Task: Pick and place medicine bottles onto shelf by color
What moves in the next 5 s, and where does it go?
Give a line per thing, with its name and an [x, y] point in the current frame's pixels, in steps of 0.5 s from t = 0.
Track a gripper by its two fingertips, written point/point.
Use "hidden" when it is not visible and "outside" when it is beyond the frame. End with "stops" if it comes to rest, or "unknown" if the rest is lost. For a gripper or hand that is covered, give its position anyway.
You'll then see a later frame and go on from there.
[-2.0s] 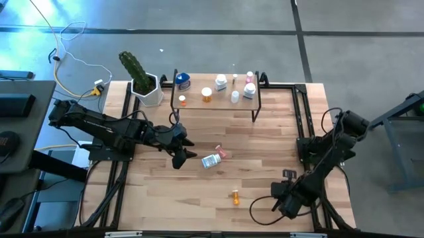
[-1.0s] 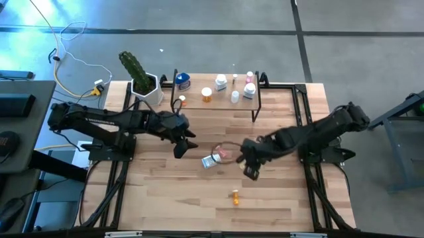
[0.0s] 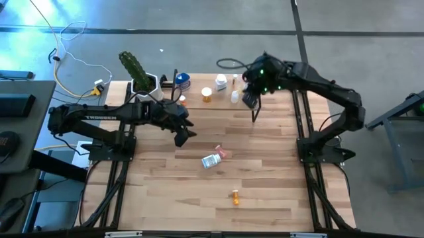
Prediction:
small yellow bottle with white cap: [245, 87] hidden hidden hidden hidden hidden hidden hidden hidden [246, 99] [246, 99]
black computer mouse: [9, 214] [9, 214] [9, 214] [10, 213] [14, 205] [17, 198] stops
robot's left gripper: [193, 126]/[196, 135] [192, 122]/[196, 130] [192, 122]/[196, 129] [192, 122]/[196, 129] [192, 121]/[196, 129] [192, 121]/[196, 129] [192, 121]/[196, 129] [192, 122]/[196, 129] [188, 130]/[192, 138] [173, 147]/[175, 158] [168, 157]/[170, 168]
robot's right gripper: [243, 92]/[245, 88] [246, 93]/[248, 90] [246, 102]/[247, 98] [245, 103]/[246, 99] [245, 103]/[246, 98] [245, 102]/[247, 95] [245, 102]/[247, 95] [241, 93]/[244, 86] [240, 103]/[243, 96] [234, 132]/[238, 126] [235, 168]/[240, 162]

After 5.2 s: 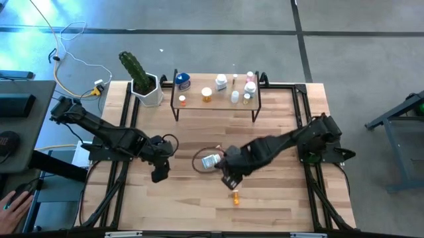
small orange bottle with white cap: [236, 197] [236, 197] [236, 197] [236, 197] [236, 197] [236, 197] [234, 195] hidden hidden [210, 132] [213, 107]
robot's left gripper: [168, 158]/[169, 169] [167, 160]/[169, 171] [167, 160]/[169, 171] [167, 159]/[169, 170] [168, 159]/[170, 169] [168, 158]/[170, 169] [168, 158]/[170, 169] [168, 158]/[170, 169] [168, 159]/[170, 170] [167, 154]/[168, 165] [170, 144]/[171, 155]
robot's right gripper: [233, 176]/[239, 170] [231, 188]/[238, 182] [229, 190]/[237, 187] [231, 195]/[239, 191] [232, 195]/[239, 192] [234, 195]/[238, 193] [230, 192]/[234, 190] [217, 176]/[220, 174] [205, 155]/[208, 152] [208, 129]/[210, 126] [210, 104]/[213, 100]

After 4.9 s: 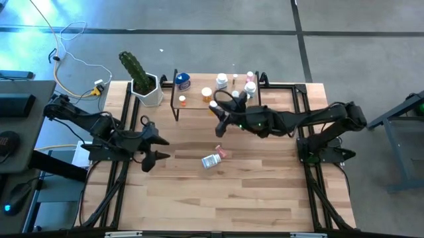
small orange bottle with white cap: [213, 108] [213, 98] [206, 98] [197, 104] [196, 102] [198, 99] [199, 99] [199, 99] [199, 99] hidden [199, 99]
robot's left gripper: [169, 145]/[170, 156] [173, 131]/[176, 143] [173, 124]/[176, 136] [173, 124]/[176, 136] [173, 124]/[176, 137] [173, 124]/[176, 136] [172, 124]/[176, 136] [172, 124]/[176, 136] [172, 124]/[176, 136] [169, 131]/[172, 143] [162, 142]/[164, 153]
robot's right gripper: [210, 107]/[213, 103] [210, 96]/[213, 92] [205, 95]/[208, 92] [192, 103]/[195, 99] [193, 100]/[196, 97] [195, 97]/[198, 94] [196, 98]/[198, 95] [195, 99]/[199, 93] [192, 94]/[197, 88] [191, 103]/[195, 96] [202, 125]/[207, 118]

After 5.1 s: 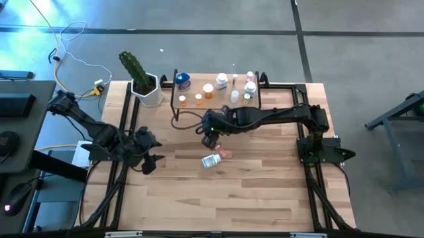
robot's left gripper: [162, 145]/[164, 156] [168, 153]/[171, 162] [170, 146]/[174, 154] [170, 142]/[175, 149] [170, 142]/[176, 149] [170, 142]/[176, 149] [170, 144]/[175, 151] [170, 146]/[174, 155] [171, 148]/[174, 158] stops
robot's right gripper: [206, 130]/[210, 123] [215, 147]/[220, 141] [214, 144]/[219, 139] [216, 148]/[220, 143] [217, 150]/[221, 145] [220, 149]/[223, 145] [219, 145]/[223, 140] [220, 148]/[226, 145] [225, 150]/[232, 147] [224, 153]/[231, 151] [225, 153]/[229, 152]

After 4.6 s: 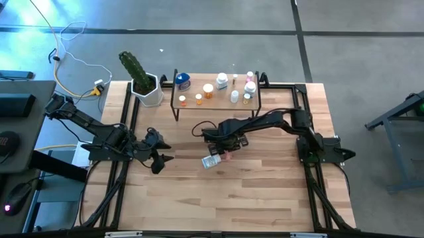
small pink bottle with white cap: [227, 153] [228, 153] hidden [197, 126] [195, 118] [194, 109] [195, 106] [196, 106] [196, 107] [198, 109] [198, 112]
robot's left gripper: [171, 148]/[173, 158] [171, 149]/[173, 159] [174, 148]/[176, 157] [185, 139]/[186, 148] [190, 122]/[191, 129] [195, 110]/[196, 116] [200, 108]/[202, 113] [200, 108]/[201, 111] [201, 109]/[201, 112] [201, 112]/[202, 115] [200, 116]/[201, 119]
robot's right gripper: [224, 153]/[231, 151] [226, 153]/[228, 152] [217, 149]/[220, 148] [203, 132]/[205, 130] [189, 120]/[190, 117] [191, 108]/[192, 106] [193, 107]/[193, 105] [193, 108]/[194, 105] [194, 109]/[194, 105] [196, 98]/[198, 94] [198, 109]/[198, 101]

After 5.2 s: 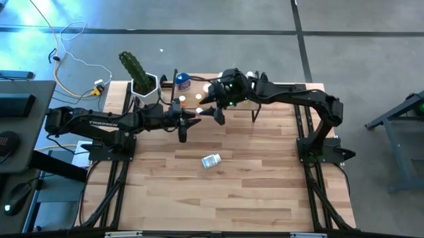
small pink bottle with white cap: [199, 114] [199, 114] [199, 114] [199, 114] [199, 113] [205, 106] [219, 88] [226, 86] [222, 96] [221, 101] [221, 102]
robot's left gripper: [200, 117]/[201, 120] [200, 118]/[201, 121] [201, 117]/[202, 120] [201, 116]/[202, 120] [201, 116]/[202, 121] [197, 110]/[199, 120] [191, 103]/[194, 113] [189, 99]/[193, 109] stops
robot's right gripper: [200, 114]/[200, 105] [199, 115]/[199, 106] [198, 116]/[199, 108] [198, 115]/[198, 111] [198, 115]/[198, 112] [201, 109]/[202, 106] [215, 89]/[216, 86] [224, 87]/[225, 85] [220, 98]/[222, 96] [219, 102]/[221, 99] [219, 102]/[221, 99]

